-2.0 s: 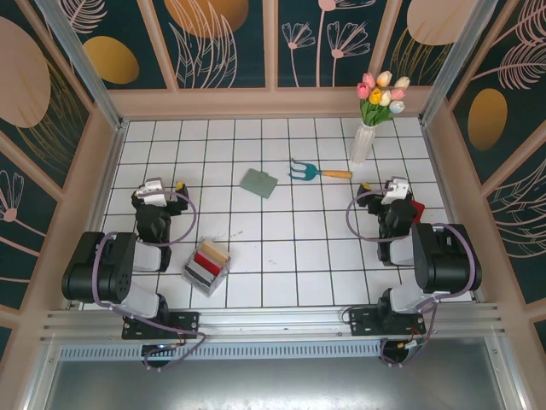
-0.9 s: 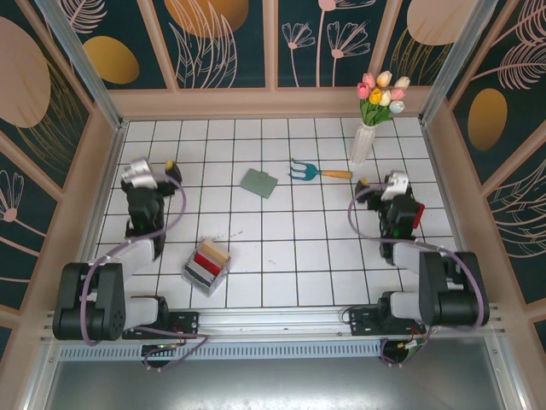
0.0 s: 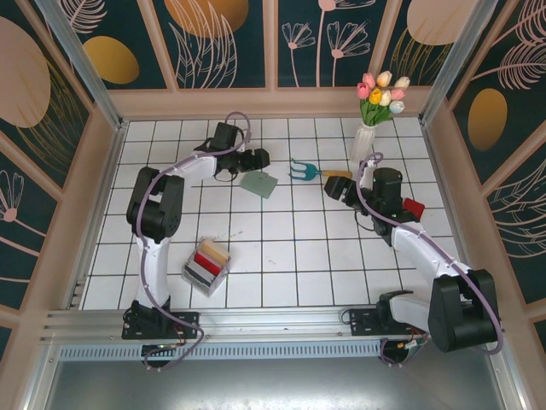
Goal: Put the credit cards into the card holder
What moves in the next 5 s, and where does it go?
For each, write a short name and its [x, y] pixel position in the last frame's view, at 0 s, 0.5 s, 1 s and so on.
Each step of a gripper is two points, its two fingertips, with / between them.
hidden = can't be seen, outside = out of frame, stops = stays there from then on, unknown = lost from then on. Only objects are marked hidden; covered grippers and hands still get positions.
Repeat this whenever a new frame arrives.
green card holder wallet: [258, 183] [268, 196] [285, 224] [299, 247] [293, 254] [293, 260] [292, 258] [290, 256] stops
robot's left gripper: [248, 165]/[266, 161] [264, 181]/[280, 179] [296, 224]/[312, 227] [251, 209]/[272, 207] [263, 238]/[278, 234] [269, 257]/[283, 253] [280, 254]/[288, 251] [283, 251]/[287, 250] [280, 249]/[286, 247] [281, 246]/[282, 246] [278, 246]/[279, 246]
robot's right gripper: [327, 182]/[342, 188] [328, 197]/[343, 204] [326, 218]/[336, 223] [302, 231]/[314, 234] [297, 247]/[305, 248] [307, 256]/[313, 260] [302, 257]/[307, 260] [295, 249]/[303, 251] [292, 252]/[301, 254] [288, 251]/[302, 254] [294, 251]/[298, 251]

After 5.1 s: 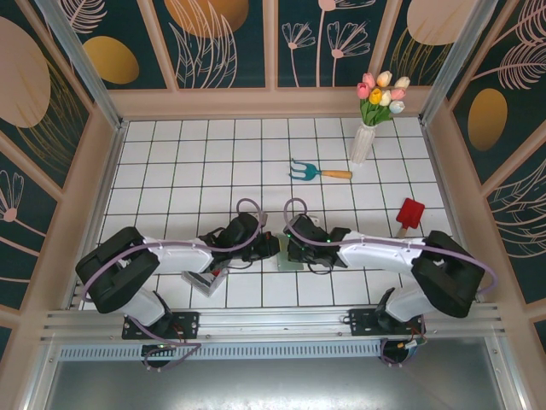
robot's right gripper: [296, 250]/[299, 250] [313, 247]/[322, 249] [286, 253]/[302, 253] [305, 249]/[310, 250] [298, 246]/[305, 246] [286, 254]/[295, 254] [291, 250]/[293, 250] [323, 239]/[324, 240] [300, 234]/[315, 237] [286, 239]/[306, 241] [311, 248]/[321, 249]

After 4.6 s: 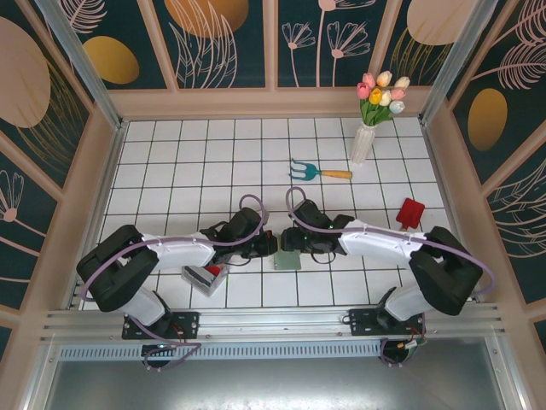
clear box of credit cards: [206, 266] [206, 266] [206, 266] [206, 266] [210, 264] [228, 251] [243, 232] [252, 213] [258, 201] stops
robot's left gripper: [276, 246]/[277, 246] [272, 245]/[278, 244] [222, 211]/[242, 204] [177, 265]/[196, 244] [192, 280]/[211, 258] [216, 271]/[229, 250] [231, 255]/[245, 234] [252, 229]/[269, 213] [251, 222]/[271, 210] [245, 230]/[262, 222] [229, 192]/[250, 177]
robot's right gripper: [287, 242]/[306, 243] [311, 246]/[323, 246] [268, 221]/[283, 219] [233, 259]/[252, 250] [229, 260]/[248, 254] [251, 242]/[270, 241] [284, 226]/[304, 229] [291, 224]/[312, 228] [293, 229]/[312, 231] [299, 246]/[306, 246] [300, 248]/[301, 248]

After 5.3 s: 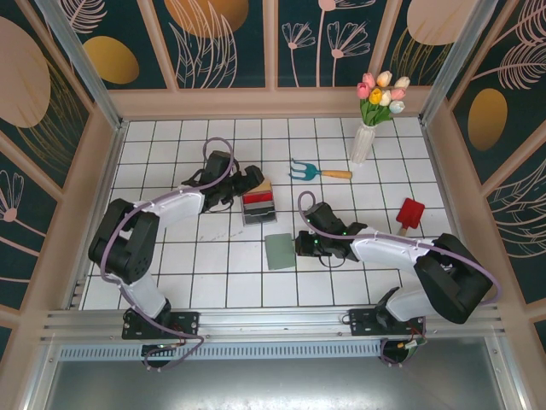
green card holder wallet: [280, 251] [278, 251] [276, 252] [274, 249] [270, 247] [265, 247] [265, 252] [268, 258] [267, 257] stops
clear box of credit cards: [258, 201] [268, 204] [287, 208] stops
robot's left gripper: [237, 190]/[258, 177] [254, 191]/[274, 181] [275, 190]/[296, 184] [250, 209]/[272, 204] [255, 235]/[275, 232] [258, 235]/[266, 235] [247, 248]/[248, 247] [248, 251]/[249, 251] [248, 251]/[249, 251] [220, 247]/[235, 239] [183, 247]/[198, 234]
robot's right gripper: [298, 246]/[299, 246] [296, 248]/[298, 249] [297, 251]/[298, 251] [291, 245]/[292, 245] [284, 240]/[285, 240] [284, 241]/[285, 241] [300, 249]/[302, 249] [294, 234]/[305, 236] [268, 252]/[275, 252] [252, 254]/[271, 252] [250, 254]/[272, 248]

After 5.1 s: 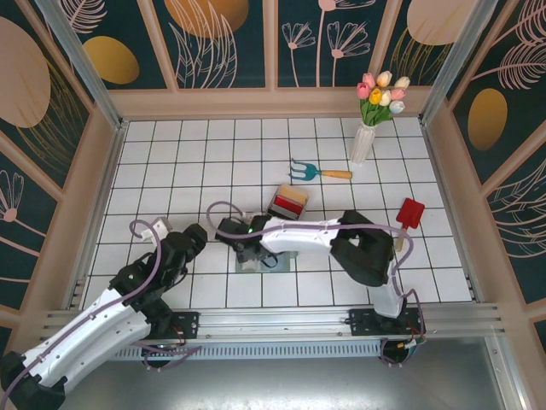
clear box of credit cards: [287, 208] [287, 208] [288, 209] [295, 213] [297, 213] [298, 213] [299, 212] [301, 211] stops
gold credit card with black stripe: hidden hidden hidden hidden hidden hidden hidden [313, 201] [312, 199] [305, 206] [288, 229]
robot's left gripper: [183, 243]/[199, 230] [238, 212]/[257, 200] [264, 219]/[280, 202] [274, 210]/[288, 193] [268, 214]/[282, 200] [272, 215]/[288, 202] [273, 215]/[288, 202] [273, 215]/[288, 202] [273, 215]/[289, 202] [269, 214]/[286, 202] [240, 222]/[260, 212]
robot's right gripper: [249, 250]/[274, 244] [297, 169]/[320, 173] [288, 187]/[304, 192] [299, 201]/[316, 207] [306, 191]/[328, 188] [306, 202]/[328, 196] [308, 199]/[329, 192] [312, 197]/[324, 193] [315, 194]/[318, 192] [310, 188]/[311, 188] [290, 224]/[291, 224]

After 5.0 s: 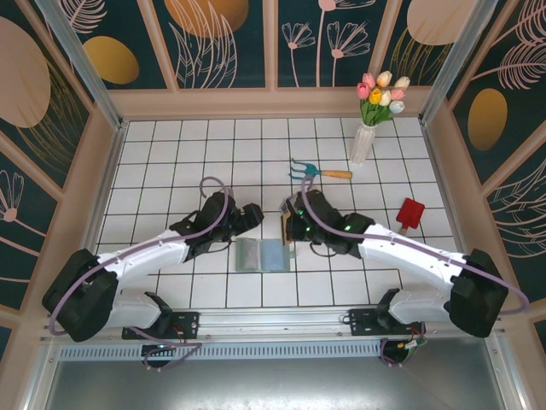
gold credit card with black stripe: [288, 229] [290, 242] [288, 249] [282, 248] [283, 242] [279, 240] [277, 247] [277, 253] [274, 254] stops
robot's left gripper: [239, 223]/[259, 213] [231, 245]/[248, 238] [237, 251]/[246, 247] [242, 250]/[245, 249] [245, 250]/[248, 249] [241, 249]/[247, 247] [233, 247]/[247, 241] [239, 250]/[250, 246] [241, 250]/[249, 247] stops
robot's right gripper: [290, 225]/[290, 225] [290, 242]/[290, 242] [291, 246]/[291, 246] [286, 245]/[286, 245] [282, 237]/[283, 237] [281, 229]/[281, 229] [277, 244]/[277, 244] [278, 249]/[279, 249] [277, 251]/[277, 251] stops

